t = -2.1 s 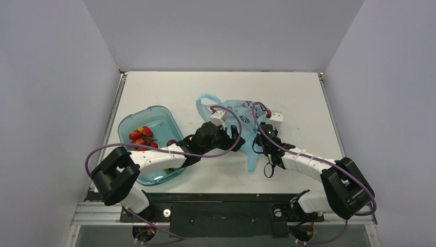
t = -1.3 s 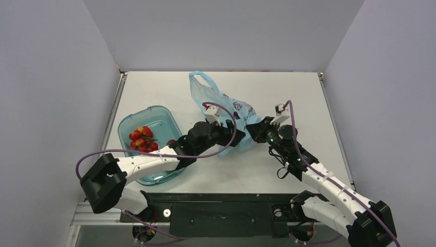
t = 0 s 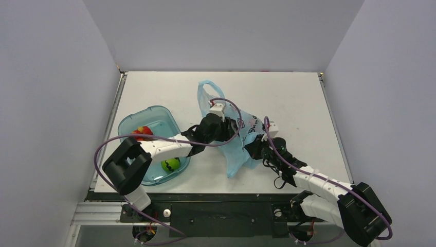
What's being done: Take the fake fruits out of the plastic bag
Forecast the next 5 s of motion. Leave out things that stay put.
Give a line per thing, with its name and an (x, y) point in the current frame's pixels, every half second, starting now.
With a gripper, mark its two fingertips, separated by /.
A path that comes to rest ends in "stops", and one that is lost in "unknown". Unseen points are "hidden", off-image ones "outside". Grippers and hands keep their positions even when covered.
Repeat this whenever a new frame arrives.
green apple: hidden (230, 134) (230, 135) (229, 135) (230, 136) (230, 136) (229, 135) (229, 135) hidden (217, 123) hidden
robot's left gripper: (226, 131)/(234, 132) (220, 144)/(228, 145) (221, 136)/(235, 139) (222, 126)/(237, 128) (224, 128)/(238, 130) (228, 125)/(233, 126) (223, 125)/(237, 128) (221, 132)/(236, 136) (223, 131)/(236, 135) (216, 126)/(230, 129) (177, 123)/(193, 122)

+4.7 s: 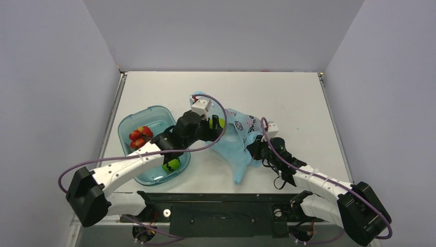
light blue plastic bag: (230, 136) (229, 134) (229, 134) (229, 134) (229, 134) (233, 133) (234, 134) (236, 132) (239, 131) (238, 132) (236, 133)
green apple: (217, 123) hidden hidden (169, 136) hidden (166, 134) (166, 134) hidden (166, 134) stops
robot's left gripper: (208, 126)/(222, 129) (158, 129)/(173, 125) (160, 136)/(174, 131) (159, 132)/(177, 126) (178, 125)/(193, 122) (224, 130)/(232, 131) (233, 130)/(241, 129) (238, 126)/(249, 123) (242, 127)/(252, 125) (243, 124)/(246, 124) (241, 126)/(244, 126)

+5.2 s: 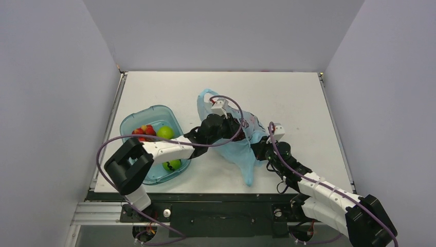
light blue plastic bag: (236, 134) (234, 136) (233, 136) (238, 132) (248, 126) (251, 124) (253, 124) stops
dark red grape bunch: (238, 131) (236, 133) (238, 134) (242, 138) (236, 148) (207, 136) (183, 148) (159, 160) (156, 163) stops
robot's left gripper: (240, 127)/(243, 127) (234, 125)/(237, 126) (240, 125)/(242, 124) (244, 124)/(245, 123) (241, 141)/(242, 141) (197, 119)/(199, 120) (160, 132)/(163, 132) (141, 143)/(152, 141) (138, 142)/(157, 137) (150, 137)/(171, 133) (141, 130)/(162, 127)
robot's right gripper: (251, 145)/(252, 145) (249, 147)/(250, 147) (243, 150)/(244, 150) (248, 145)/(249, 145) (265, 140)/(266, 141) (270, 139)/(271, 139) (269, 141)/(270, 141) (268, 140)/(269, 141) (267, 141)/(268, 141) (261, 140)/(272, 142) (281, 127)/(295, 131)

